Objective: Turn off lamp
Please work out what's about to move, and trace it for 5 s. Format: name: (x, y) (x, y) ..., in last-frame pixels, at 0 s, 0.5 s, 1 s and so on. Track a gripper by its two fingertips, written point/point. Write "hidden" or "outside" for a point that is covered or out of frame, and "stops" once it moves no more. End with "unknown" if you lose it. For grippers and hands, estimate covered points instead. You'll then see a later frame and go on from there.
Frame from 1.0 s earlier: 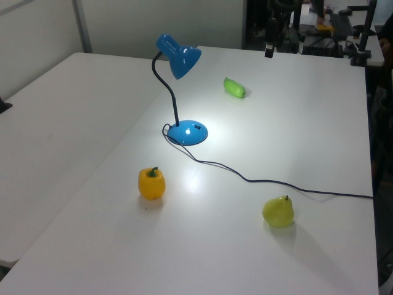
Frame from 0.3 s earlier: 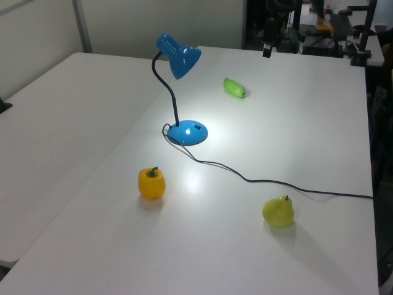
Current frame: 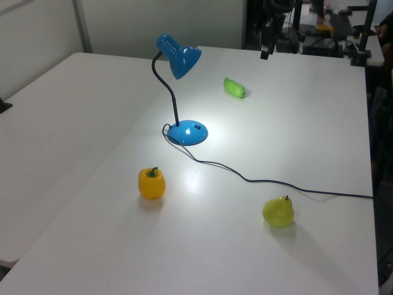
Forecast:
gripper: (269, 53)/(264, 58) (264, 58)/(264, 58) (265, 73)/(265, 73) (246, 92)/(246, 92) (228, 101)/(228, 102) (211, 104)/(211, 104) (204, 112)/(204, 112) (202, 119)/(202, 119) (199, 119)/(199, 120) (198, 124)/(198, 124) (197, 124)/(197, 124)

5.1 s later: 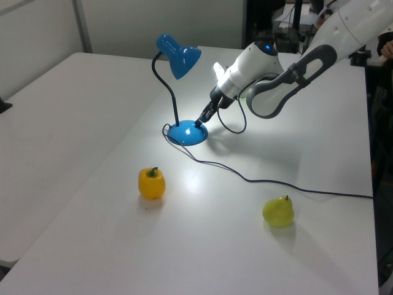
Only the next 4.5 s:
gripper: (197, 124)/(197, 124) (197, 124)/(197, 124) (197, 124)/(197, 124) (197, 125)/(197, 125) (197, 125)/(197, 126) (204, 129)/(204, 129) (230, 118)/(229, 121) (267, 78)/(262, 90) (287, 46)/(280, 56) (278, 39)/(271, 48)

